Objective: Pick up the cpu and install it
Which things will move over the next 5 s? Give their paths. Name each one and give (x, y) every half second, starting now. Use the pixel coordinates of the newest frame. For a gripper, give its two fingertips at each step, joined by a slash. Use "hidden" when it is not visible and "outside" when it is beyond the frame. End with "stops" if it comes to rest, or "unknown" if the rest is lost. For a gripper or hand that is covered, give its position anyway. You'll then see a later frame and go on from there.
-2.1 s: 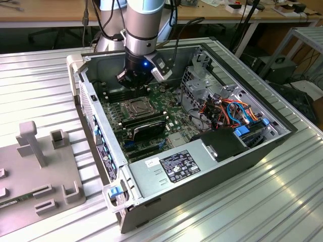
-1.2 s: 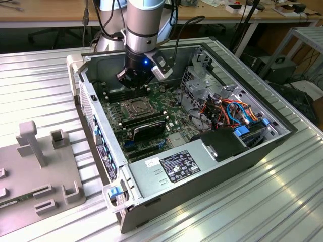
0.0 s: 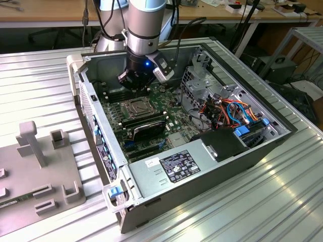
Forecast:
gripper: (137, 95)/(137, 95) (138, 97)/(138, 97) (140, 99)/(139, 99) stops

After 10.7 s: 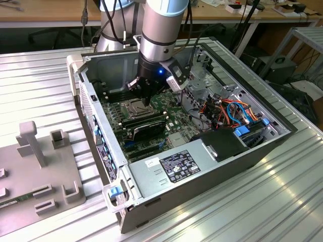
gripper: (146, 103)/(146, 103) (147, 105)/(146, 105) (147, 105)/(147, 105) (147, 105)/(147, 106) (146, 106)/(146, 106) (146, 106)/(146, 106) (146, 106)/(146, 106) (145, 106)/(145, 106) (143, 107)/(143, 107) (142, 107)/(141, 107) (140, 108)/(140, 108)

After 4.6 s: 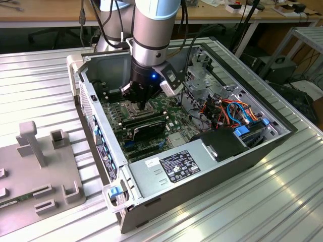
gripper: (141, 107)/(141, 107) (140, 108)/(140, 108) (138, 108)/(138, 108) (138, 109)/(138, 109) (136, 110)/(136, 110) (136, 111)/(136, 111) (136, 111)/(135, 111) (135, 112)/(135, 112) (135, 113)/(134, 113) stops

